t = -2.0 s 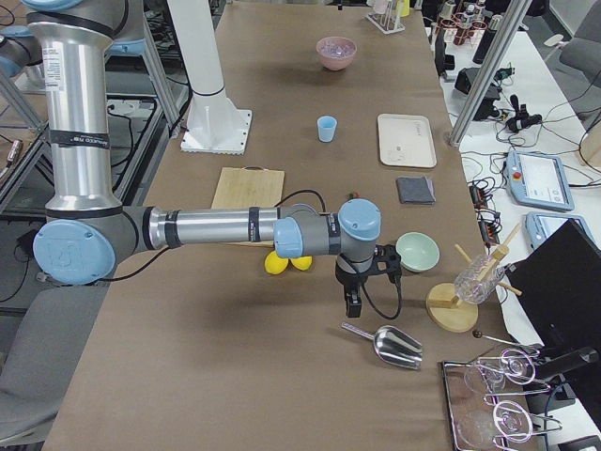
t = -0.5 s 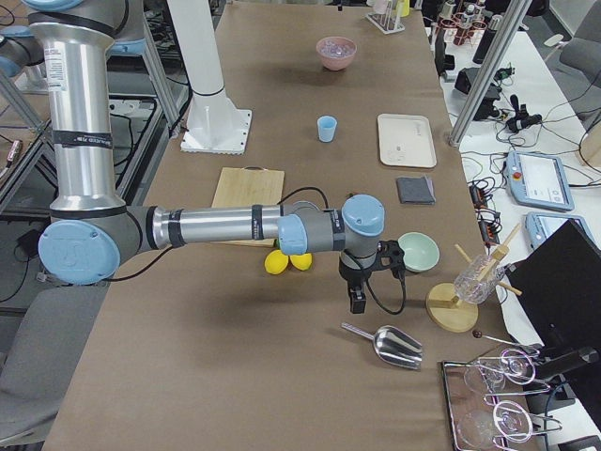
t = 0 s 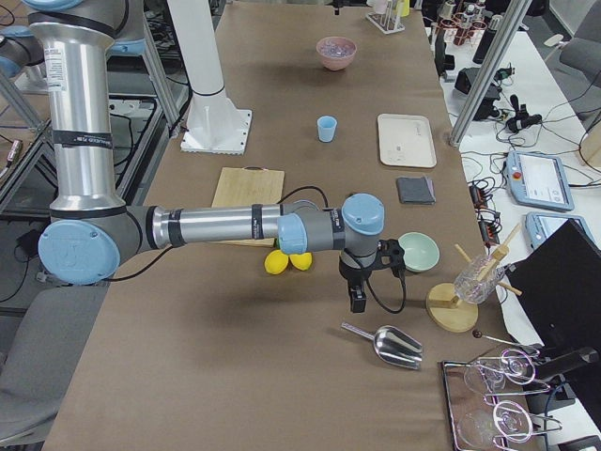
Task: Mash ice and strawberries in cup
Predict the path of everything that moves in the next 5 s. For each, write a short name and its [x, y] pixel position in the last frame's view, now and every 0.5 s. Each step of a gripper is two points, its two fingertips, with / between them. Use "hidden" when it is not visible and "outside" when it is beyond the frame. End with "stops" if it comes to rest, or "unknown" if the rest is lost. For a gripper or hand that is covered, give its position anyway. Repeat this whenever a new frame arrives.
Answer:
robot's left gripper: [339, 12]/[335, 19] [344, 7]/[340, 16] [346, 6]/[342, 15] [347, 6]/[343, 15] [347, 6]/[343, 15] [346, 6]/[342, 16] [346, 7]/[342, 15] [345, 13]/[342, 21] [342, 22]/[340, 31] [342, 34]/[339, 45] [340, 41]/[337, 51]

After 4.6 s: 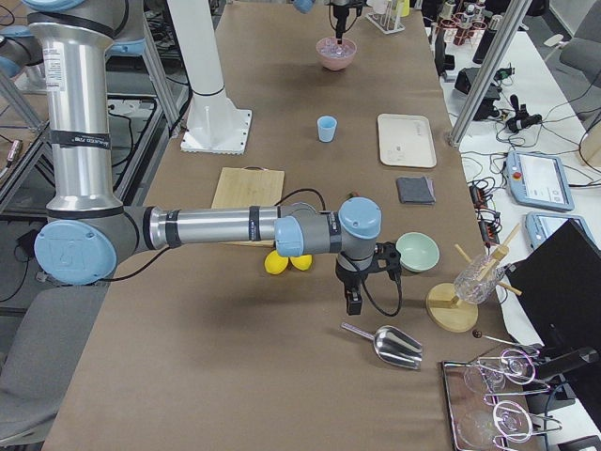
robot's left gripper: [342, 37]/[339, 47] [340, 42]/[337, 52] [341, 42]/[337, 53] [342, 42]/[338, 53] [342, 43]/[338, 54] [342, 43]/[337, 54] stops

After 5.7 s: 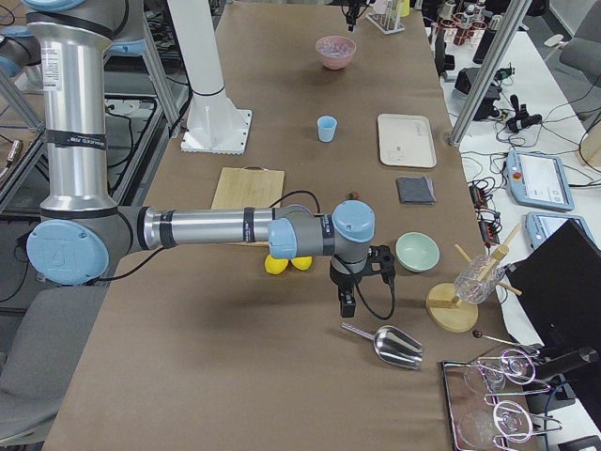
clear ice cube: [350, 31] [344, 58] [339, 84] [334, 105] [331, 111] [328, 117] hidden hidden hidden hidden hidden
robot's left gripper: [351, 32]/[349, 35] [347, 65]/[345, 67] [336, 92]/[335, 93] [332, 108]/[331, 110] [324, 118]/[322, 120] [327, 119]/[327, 121] [329, 114]/[327, 120] [335, 81]/[334, 90] [353, 38]/[353, 49] [350, 29]/[349, 41] [345, 40]/[344, 50]
robot's right gripper: [340, 282]/[345, 313] [341, 281]/[346, 311] [343, 277]/[348, 308] [344, 276]/[349, 307] [343, 277]/[349, 307] [343, 277]/[348, 308] [343, 277]/[348, 307] [344, 274]/[349, 304] [346, 261]/[352, 292] [344, 258]/[351, 288] [343, 256]/[350, 285]

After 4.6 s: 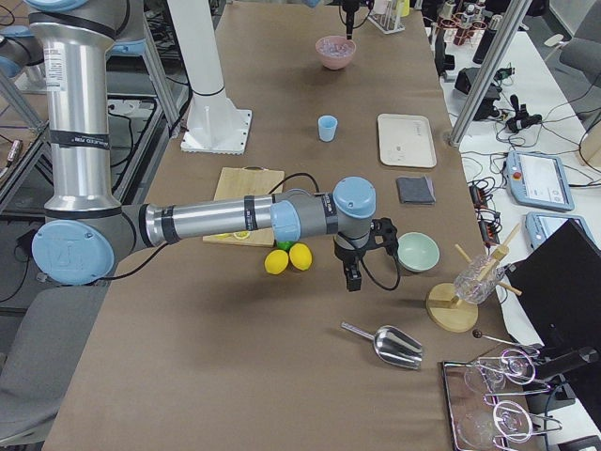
clear ice cube: [337, 54] [337, 54] [337, 54] [337, 54] [337, 54] [337, 54] [338, 53] [340, 47] [342, 42] [346, 43] [353, 49]
robot's left gripper: [349, 31]/[348, 43] [344, 43]/[342, 53] [339, 50]/[337, 58] [338, 51]/[336, 60] [337, 52]/[335, 60] [337, 54]/[336, 61] [337, 56]/[336, 61] [336, 57]/[335, 60] [341, 45]/[340, 48] [348, 39]/[347, 42] [352, 54]/[352, 57]

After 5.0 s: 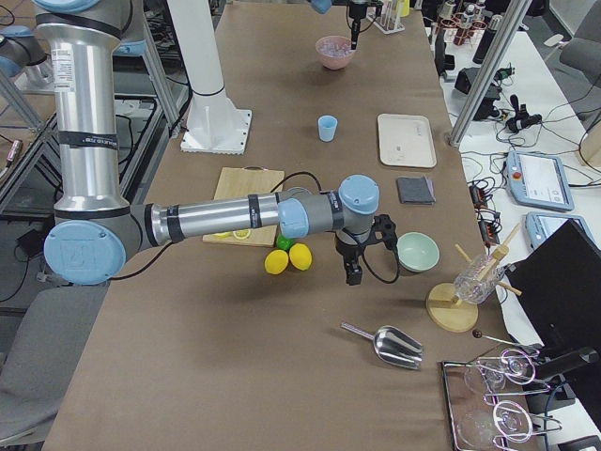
clear ice cube: [353, 50] [342, 86] [336, 104] [332, 112] hidden hidden hidden hidden hidden hidden hidden
robot's left gripper: [352, 57]/[351, 59] [344, 89]/[344, 90] [331, 108]/[331, 109] [331, 115]/[331, 116] [332, 117]/[332, 119] [333, 108]/[334, 113] [345, 65]/[348, 71] [352, 24]/[351, 33] [343, 20]/[339, 30] [340, 19]/[332, 28] [342, 26]/[332, 34]

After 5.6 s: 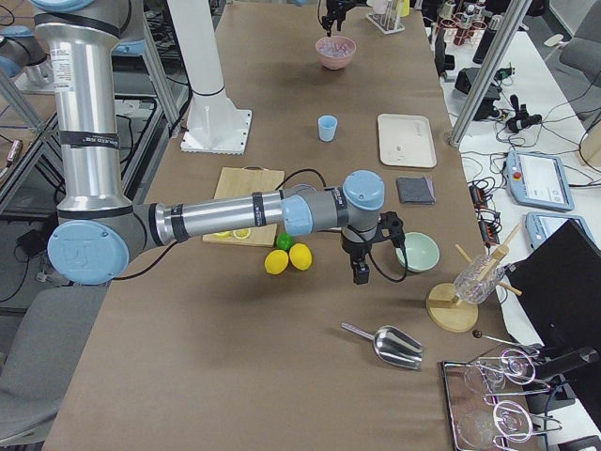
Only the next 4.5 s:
clear ice cube: [328, 43] [328, 43] [328, 43] [328, 43] [329, 41] [330, 39] [337, 34] [350, 32] [344, 62] [340, 84]
robot's left gripper: [335, 37]/[326, 42] [330, 41]/[321, 45] [330, 42]/[321, 46] [330, 44]/[322, 47] [329, 45]/[323, 47] [328, 44]/[325, 46] [344, 29]/[340, 31] [353, 36]/[350, 37] [346, 75]/[344, 76] [329, 101]/[328, 103]

